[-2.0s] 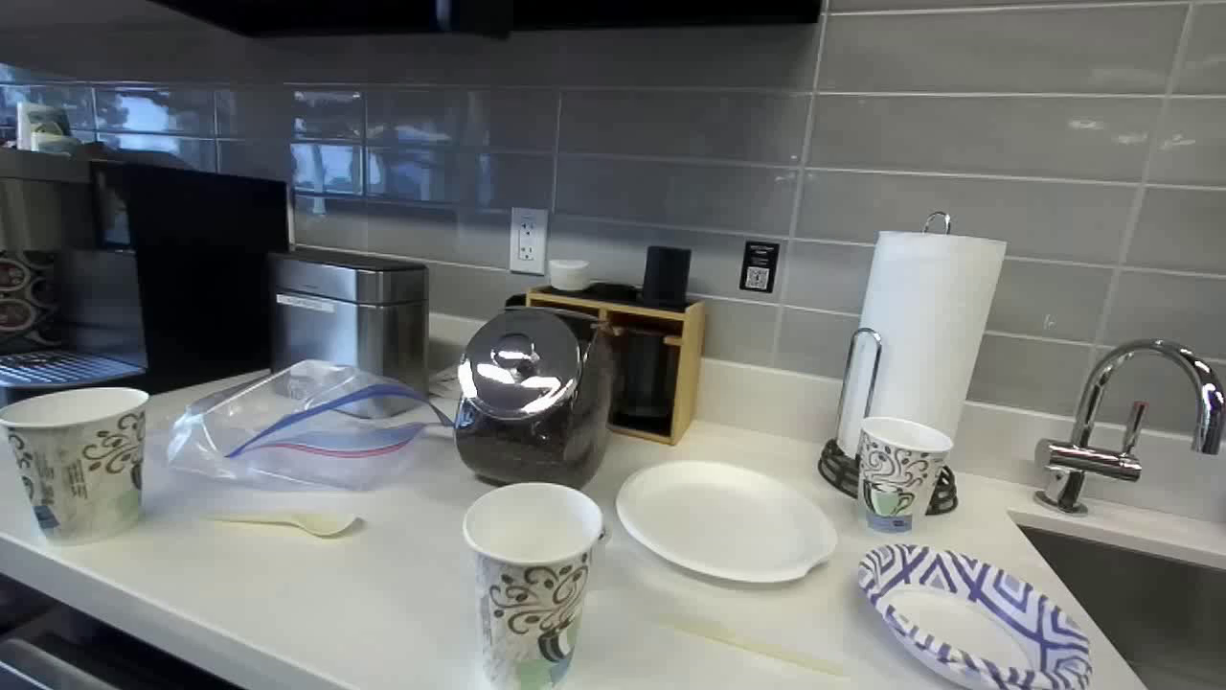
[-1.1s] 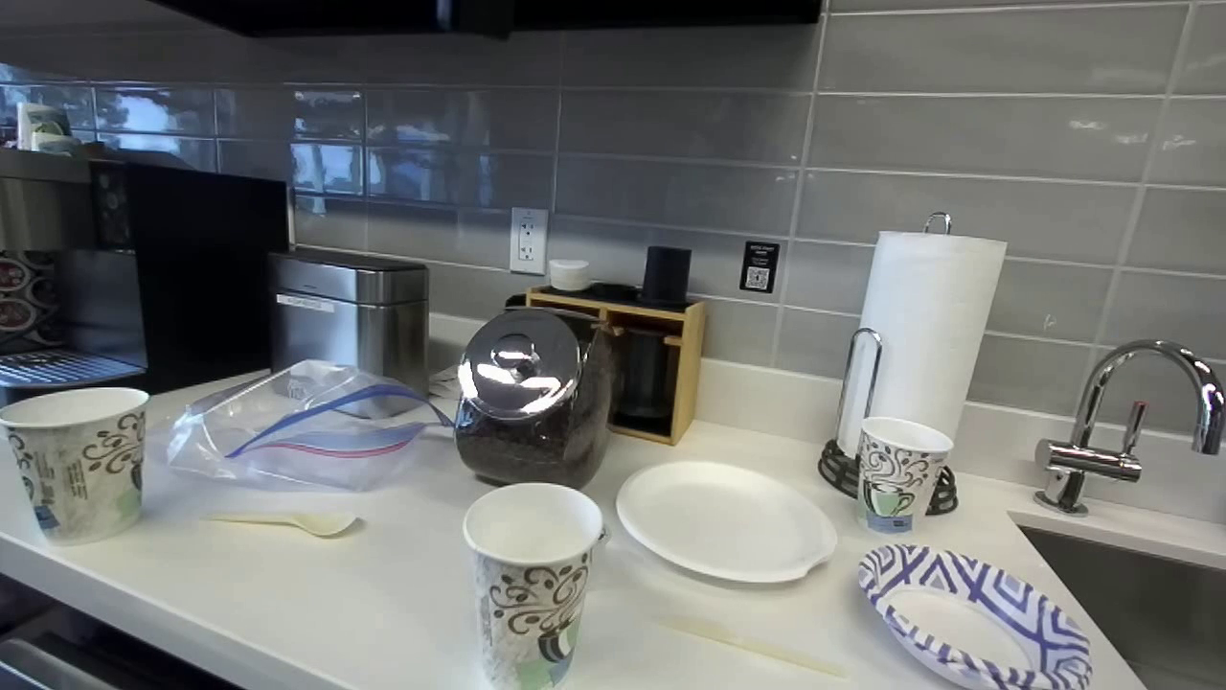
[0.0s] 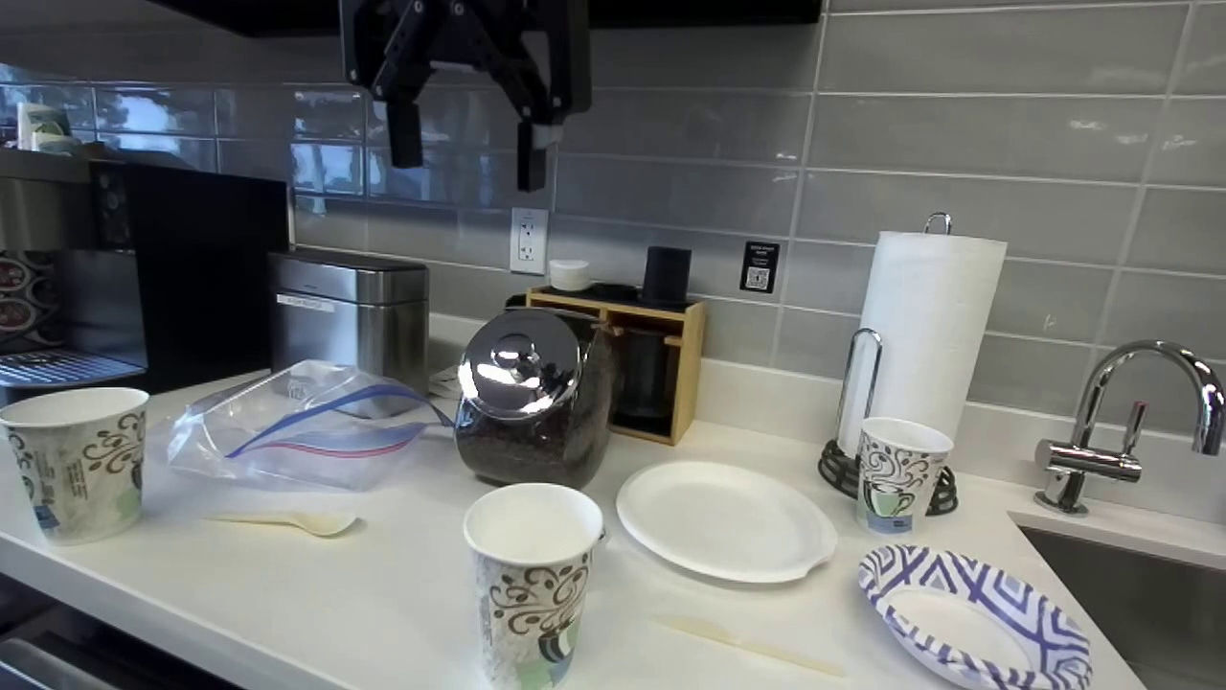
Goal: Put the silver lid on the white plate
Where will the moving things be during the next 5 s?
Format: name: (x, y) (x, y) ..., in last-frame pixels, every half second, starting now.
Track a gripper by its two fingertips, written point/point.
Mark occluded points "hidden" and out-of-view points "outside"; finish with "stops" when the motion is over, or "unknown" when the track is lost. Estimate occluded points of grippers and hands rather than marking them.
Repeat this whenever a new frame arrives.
gripper: (529, 192)/(413, 171) (509, 219)/(396, 196) (508, 255)/(403, 235) (524, 305)/(429, 290) (519, 330)/(427, 313) (543, 338)/(458, 325) (544, 346)/(465, 331) (546, 354)/(472, 340) (548, 353)/(480, 339) (529, 353)/(490, 345) (517, 342)/(514, 341)

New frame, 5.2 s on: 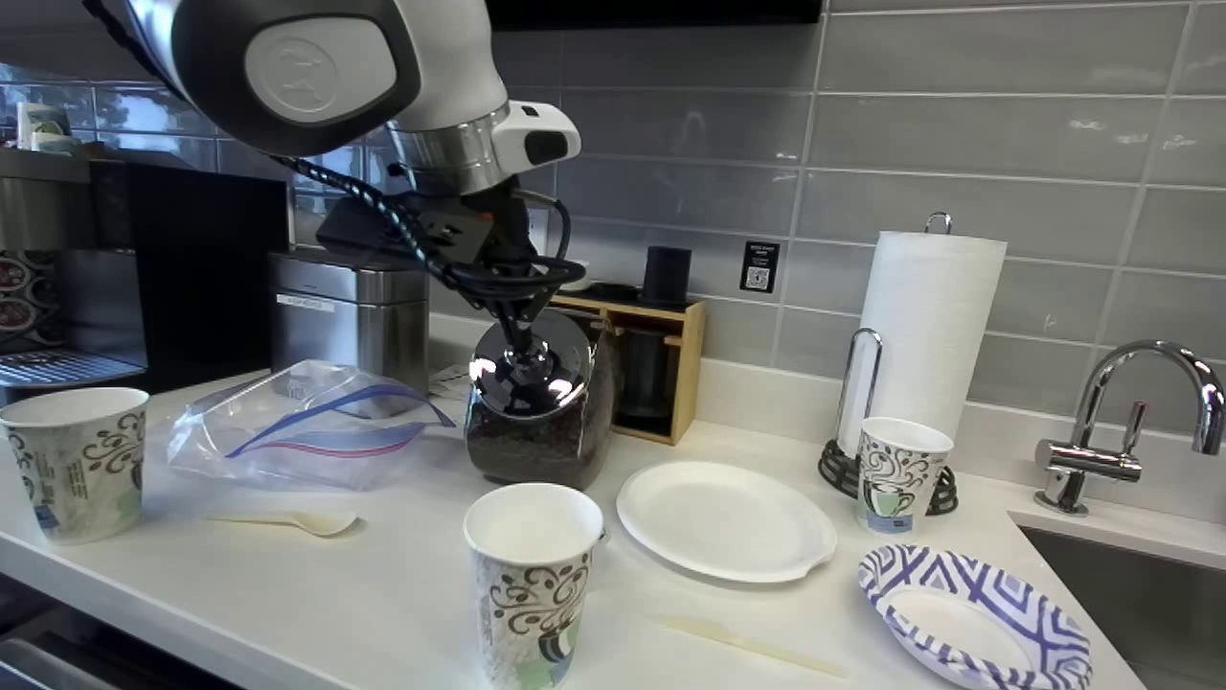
silver lid: (531, 364) (531, 364) (531, 364) (531, 364) (531, 364) (531, 364) (532, 361) (535, 352) (545, 328) (567, 326) (614, 342)
gripper: (523, 340)/(517, 339) (547, 336)/(496, 327) (544, 333)/(466, 322) (553, 345)/(472, 335) (556, 359)/(482, 348) (544, 366)/(505, 360) (546, 362)/(507, 357) (550, 347)/(511, 342) (557, 318)/(516, 314) (593, 317)/(548, 312) (614, 321)/(568, 316)

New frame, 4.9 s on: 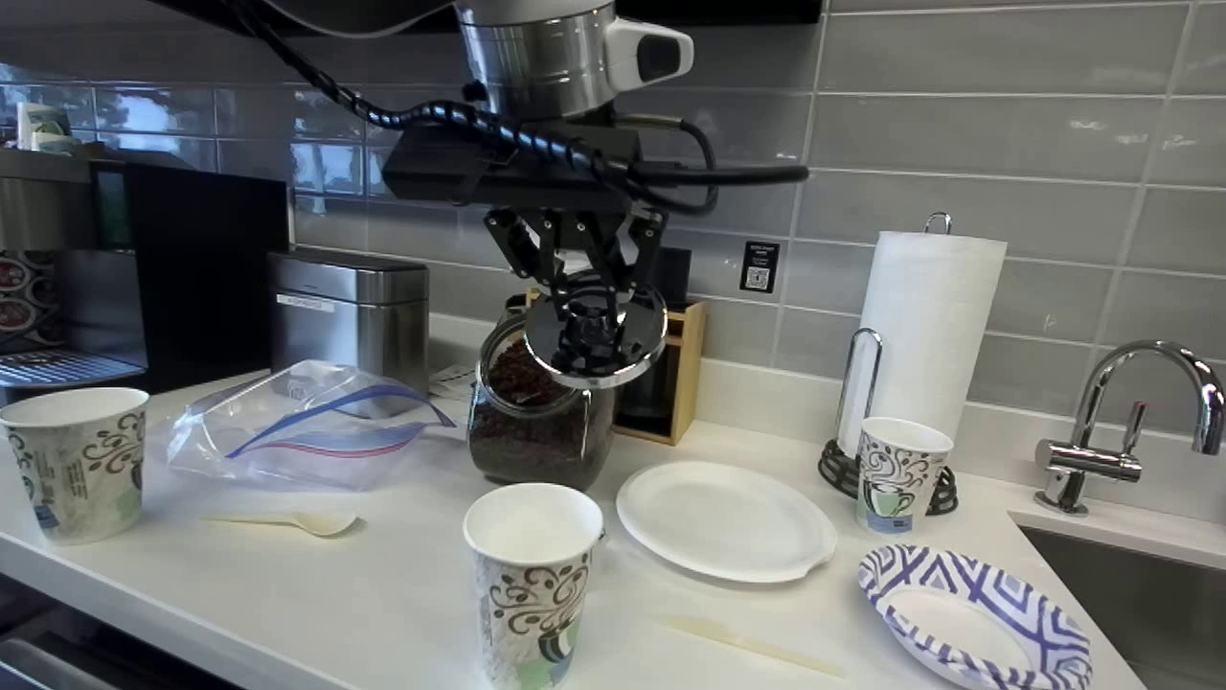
silver lid: (596, 330) (664, 377) (728, 414) (724, 431) (727, 462) (724, 488) (718, 513) stops
gripper: (614, 321)/(567, 316) (683, 368)/(635, 357) (745, 411)/(698, 399) (743, 428)/(700, 417) (749, 460)/(706, 449) (743, 476)/(701, 466) (767, 473)/(685, 456) (782, 463)/(696, 443) (792, 417)/(702, 401) (796, 386)/(700, 369) (792, 369)/(694, 353)

